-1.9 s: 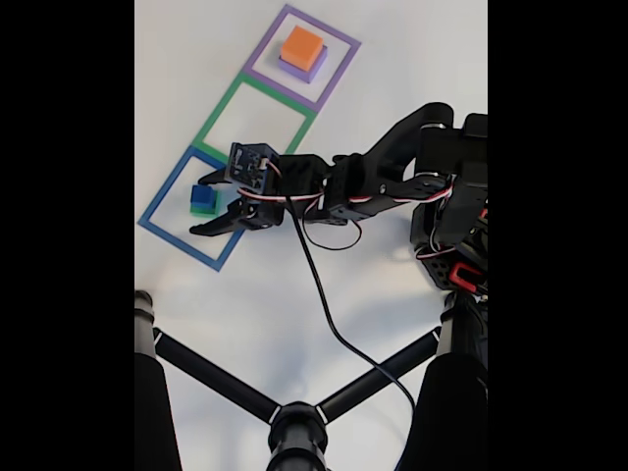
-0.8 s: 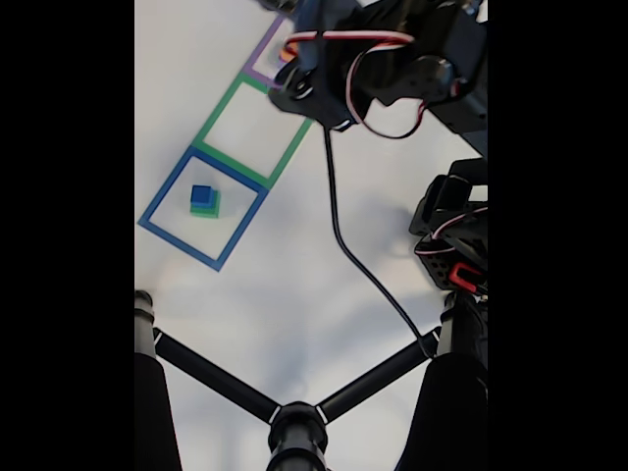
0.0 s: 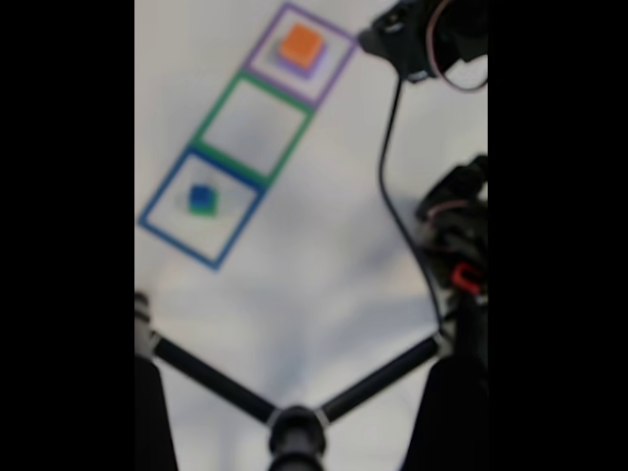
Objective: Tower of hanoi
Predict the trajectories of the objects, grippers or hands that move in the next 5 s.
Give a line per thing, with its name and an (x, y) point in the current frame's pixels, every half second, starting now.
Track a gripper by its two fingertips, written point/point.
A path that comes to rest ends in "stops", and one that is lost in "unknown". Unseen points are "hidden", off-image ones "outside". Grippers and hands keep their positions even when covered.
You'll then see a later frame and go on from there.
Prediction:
orange block: (301, 48) (301, 48) (301, 48) (301, 48) (301, 48) (301, 48) (301, 48) (301, 48) (298, 47) (295, 47) (289, 35)
black robot gripper: (371, 27)/(358, 39) (373, 22)/(321, 52) (357, 40)/(302, 76) (349, 41)/(291, 83) (336, 36)/(280, 79) (325, 29)/(270, 72) (315, 27)/(262, 71) (311, 29)/(262, 71) (308, 32)/(269, 63) (304, 35)/(273, 57) (298, 24)/(269, 48)

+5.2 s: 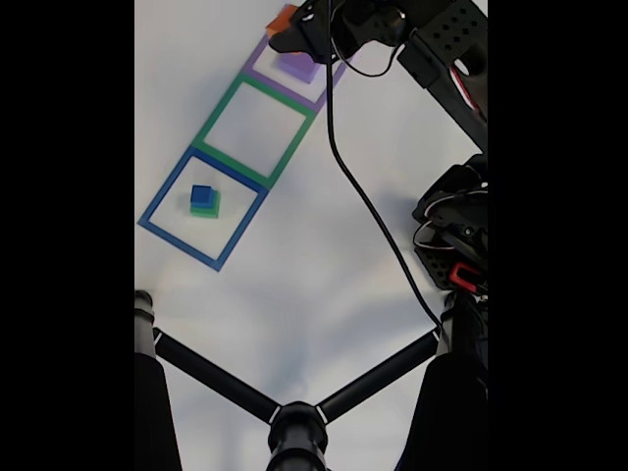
orange block: (287, 27) (308, 53) (283, 82) (258, 112) (259, 119) stops
black robot gripper: (296, 17)/(269, 42) (320, 37)/(289, 73) (292, 66)/(264, 100) (264, 95)/(239, 127) (265, 102)/(241, 132) (266, 98)/(235, 144) (268, 70)/(240, 109) (306, 81)/(289, 105) (332, 104)/(325, 123) (282, 134)/(267, 181) (245, 152)/(230, 210)

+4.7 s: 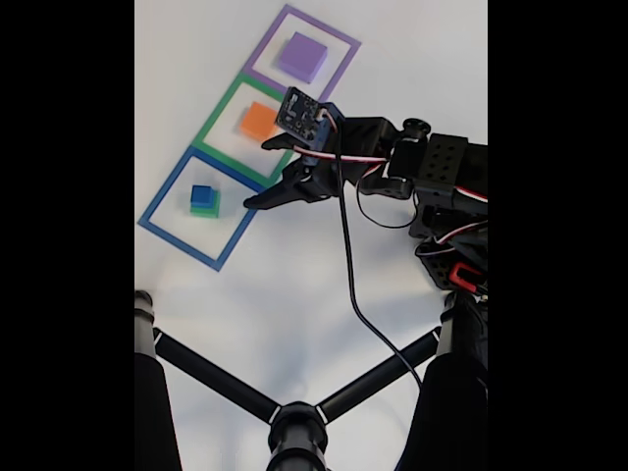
small blue cube: (202, 196) (202, 196) (202, 196) (202, 196) (202, 196) (202, 196) (202, 197) (202, 198) (195, 162) hidden hidden
black robot gripper: (262, 146)/(244, 204) (234, 155)/(220, 214) (210, 158)/(197, 217) (202, 169)/(192, 228) (197, 178)/(190, 235) (195, 183)/(188, 228) (192, 183)/(184, 214) (192, 185)/(187, 210) (185, 149)/(178, 174) (220, 100)/(211, 123) (284, 50)/(273, 68)

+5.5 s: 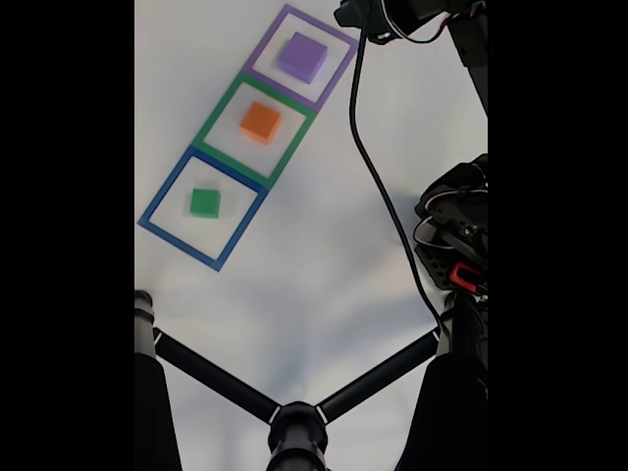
small blue cube: hidden (329, 29) (308, 38) (302, 38) (302, 40) stops
black robot gripper: (347, 0)/(335, 14) (331, 18)/(311, 34) (311, 25)/(290, 39) (306, 25)/(285, 37) (307, 20)/(280, 37) (307, 15)/(275, 37) (305, 9)/(275, 30) (311, 26)/(300, 38) (320, 80)/(309, 103) (292, 115)/(276, 160) (255, 139)/(242, 201)

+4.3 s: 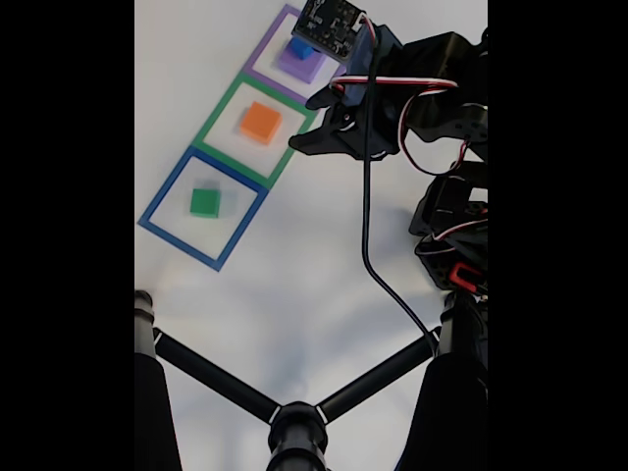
green block: (205, 203) (205, 203) (205, 203) (205, 203) (205, 203) (205, 203) (205, 206) (200, 201) (222, 159) (253, 122) (277, 100)
black robot gripper: (306, 105)/(289, 143) (270, 129)/(256, 184) (234, 153)/(222, 226) (217, 166)/(208, 237) (208, 175)/(201, 241) (204, 182)/(198, 241) (201, 190)/(195, 232) (197, 186)/(190, 218) (224, 144)/(213, 178) (258, 107)/(242, 141) (285, 86)/(262, 117)

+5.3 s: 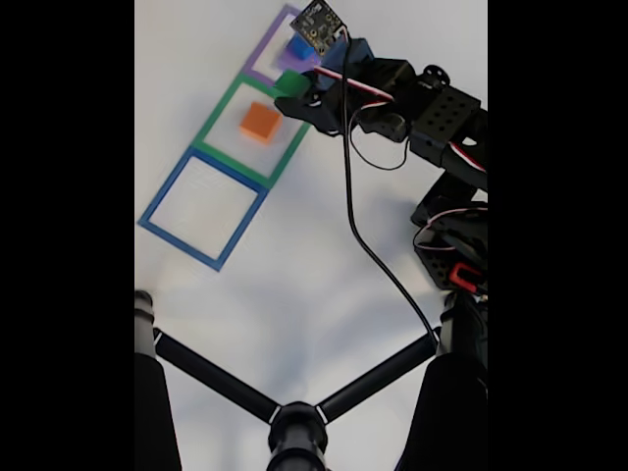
green block: (291, 87) (270, 99) (260, 106) (260, 110) stops
black robot gripper: (301, 74)/(275, 102) (277, 85)/(253, 112) (266, 92)/(244, 119) (265, 96)/(241, 125) (265, 99)/(240, 132) (256, 76)/(228, 115) (280, 27)/(268, 40) outside (339, 0)/(322, 1) (333, 13)/(290, 36) (322, 25)/(282, 48)

